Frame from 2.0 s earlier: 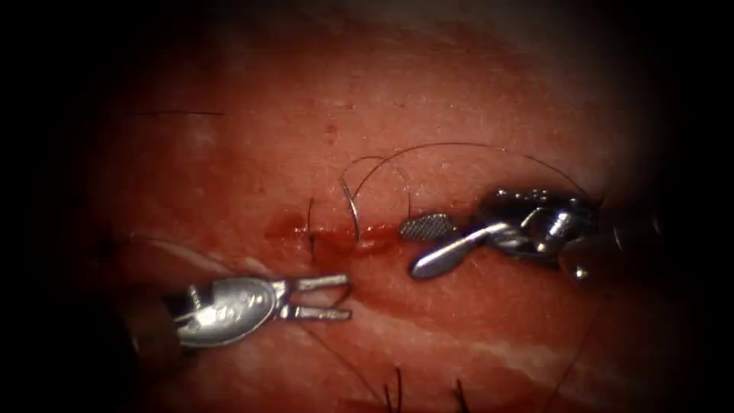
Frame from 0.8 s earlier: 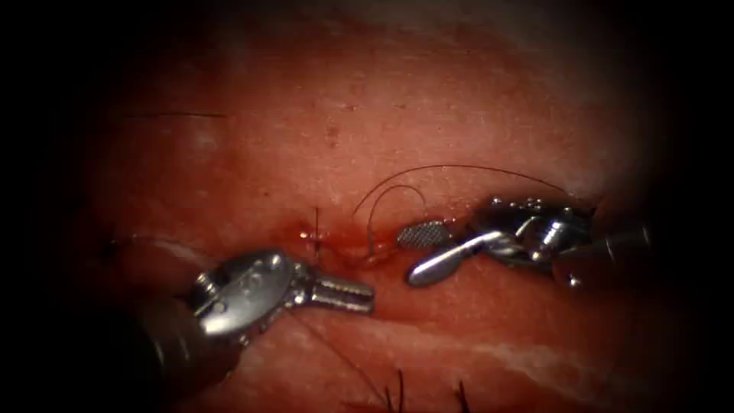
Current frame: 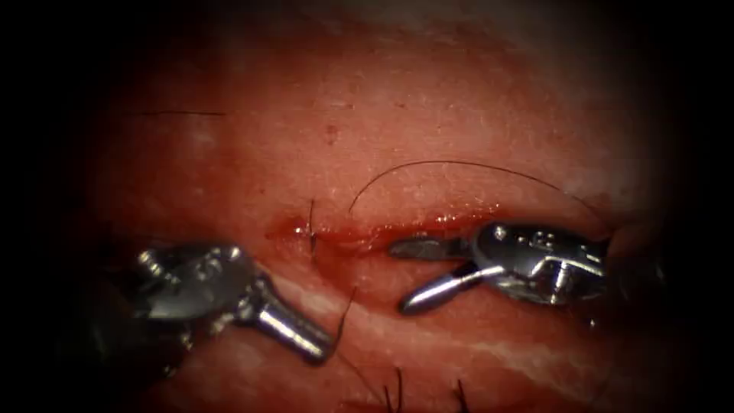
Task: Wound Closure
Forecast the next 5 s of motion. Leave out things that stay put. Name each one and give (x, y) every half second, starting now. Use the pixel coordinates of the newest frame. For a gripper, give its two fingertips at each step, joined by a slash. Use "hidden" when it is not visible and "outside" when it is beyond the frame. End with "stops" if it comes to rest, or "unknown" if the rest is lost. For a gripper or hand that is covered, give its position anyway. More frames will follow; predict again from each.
curved suture needle: (342, 329) (326, 349) (311, 357) (300, 299) (282, 244) (227, 215) (174, 174) (168, 150) (168, 141) hidden hidden
long black suture thread: (473, 200) (466, 200) (463, 217) (450, 232) (436, 243) (421, 239) (398, 227) (381, 225) (340, 255) (323, 262) (332, 243)
left gripper: (333, 346)/(322, 363) (317, 356)/(306, 372) (296, 365)/(285, 382) (261, 300)/(255, 318) (222, 243)/(222, 262) (165, 223)/(166, 241) (107, 187)/(109, 204) (107, 167)/(110, 182) (112, 163)/(115, 175) outside outside
right gripper: (390, 249)/(401, 309) (330, 265)/(337, 327) (331, 261)/(336, 318) (339, 313)/(342, 346) (344, 344)/(346, 373) (343, 289)/(350, 365) (348, 258)/(353, 327) (351, 284)/(353, 316) (317, 342)/(317, 354) (305, 348)/(305, 361) (329, 318)/(329, 329)

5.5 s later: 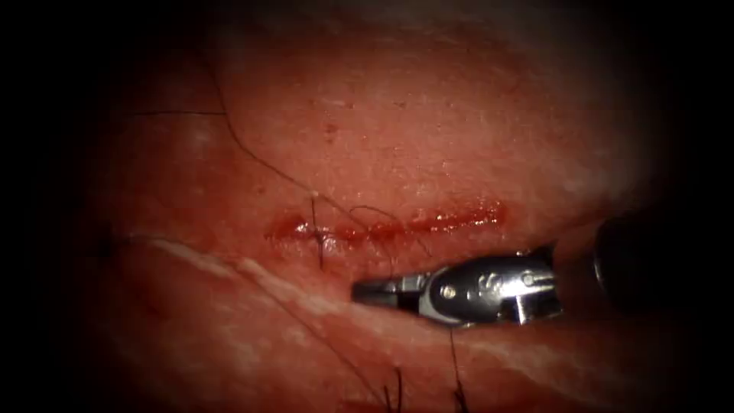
long black suture thread: (342, 224) (342, 261) (334, 252) (328, 233) (325, 218) (322, 218) (297, 228) (287, 218) (316, 202) (324, 200) (327, 200)
right gripper: (352, 288)/(352, 297) (321, 373)/(321, 385) (337, 344)/(333, 411) (414, 321)/(409, 403) (482, 289)/(476, 372) (426, 244)/(419, 315) (362, 278)/(360, 308) (348, 301)/(348, 309) (409, 272)/(403, 335) (387, 270)/(383, 325) (339, 275)/(341, 306)

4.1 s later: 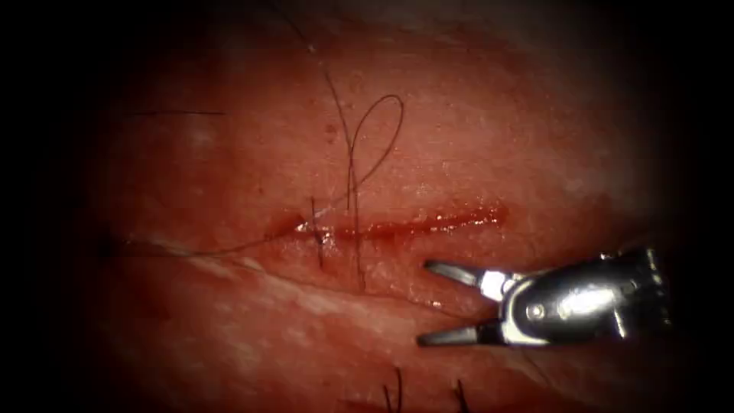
long black suture thread: (322, 200) (325, 200) (326, 197) (323, 187) (313, 187) (278, 231) (253, 253) (232, 215) (316, 179) (399, 143) (400, 142)
right gripper: (424, 265)/(416, 341) (377, 271)/(374, 322) (339, 283)/(341, 312) (339, 320)/(340, 340) (351, 329)/(349, 354) (387, 250)/(380, 313) (350, 289)/(350, 304) (365, 321)/(364, 337) (388, 287)/(383, 332) (411, 254)/(401, 326) (384, 252)/(374, 318)

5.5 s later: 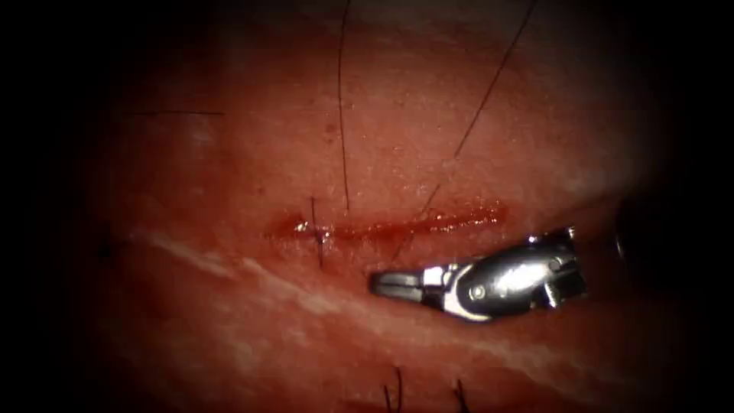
long black suture thread: (399, 140) (397, 141) (394, 143) (431, 167) (464, 195) (448, 191) (396, 192) (331, 215) (302, 219) (296, 219) (291, 215)
right gripper: (369, 279)/(369, 288) (357, 281)/(357, 290) (344, 283)/(344, 292) (344, 348)/(344, 359) (356, 338)/(348, 393) (354, 291)/(348, 337) (351, 305)/(351, 314) (354, 370)/(354, 377) (344, 411)/(344, 411) outside outside

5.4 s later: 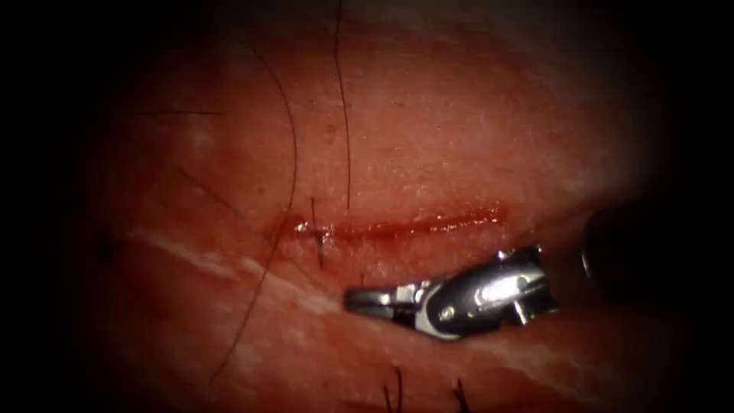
curved suture needle: hidden hidden hidden hidden hidden (145, 132) (145, 131) (146, 131) (141, 139) (122, 185) (132, 233)
long black suture thread: (287, 212) (271, 225) (257, 237) (254, 246) (254, 242) (253, 238) (253, 234) (253, 230) (253, 225) (259, 234) (281, 258)
short black thread scrap: (174, 112) (174, 112) (174, 112) (173, 113) (167, 115) (161, 117) (158, 118) (158, 118) (173, 114) (175, 128) (178, 145)
left gripper: outside outside outside outside outside (117, 154)/(120, 165) (115, 155)/(119, 166) (115, 158)/(118, 169) (109, 165)/(113, 176) (86, 206)/(88, 216) (91, 245)/(93, 256)
right gripper: (344, 296)/(344, 305) (341, 355)/(341, 365) (338, 402)/(338, 411) outside outside (399, 166)/(380, 221) (349, 150)/(335, 193) (329, 172)/(325, 186) (327, 174)/(326, 182) (401, 205)/(393, 254) (468, 265)/(454, 349)

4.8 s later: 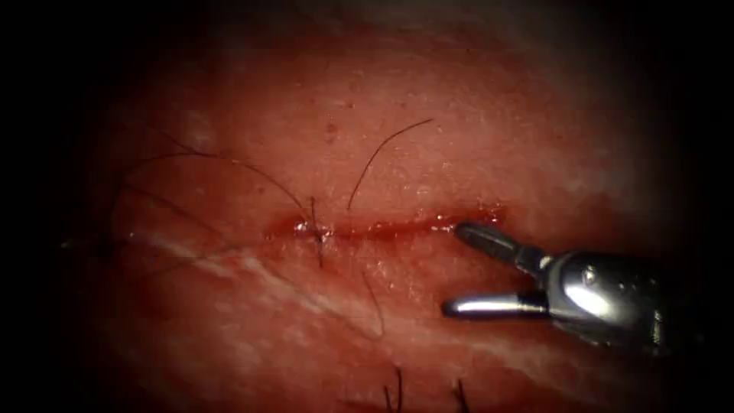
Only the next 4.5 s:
curved suture needle: (109, 218) (168, 254) (229, 290) (197, 237) (215, 200) (240, 199) (234, 197) (217, 131) (200, 65) (189, 25)
long black suture thread: (264, 241) (296, 275) (321, 304) (315, 298) (318, 287) (319, 282) (318, 283) (320, 275) (322, 266) (323, 262)
left gripper: (69, 235)/(70, 245) (119, 231)/(127, 274) (165, 206)/(183, 304) (130, 138)/(145, 234) (142, 96)/(168, 182) (171, 92)/(190, 180) (160, 106)/(184, 203) (144, 133)/(169, 234) (129, 160)/(154, 264) (119, 177)/(145, 282)
right gripper: (456, 229)/(444, 309) (446, 273)/(434, 357) (411, 286)/(399, 371) (393, 293)/(381, 379) (392, 253)/(379, 343) (357, 184)/(339, 271) (246, 146)/(231, 215) (229, 104)/(220, 151) (212, 62)/(209, 86) (202, 37)/(203, 47)

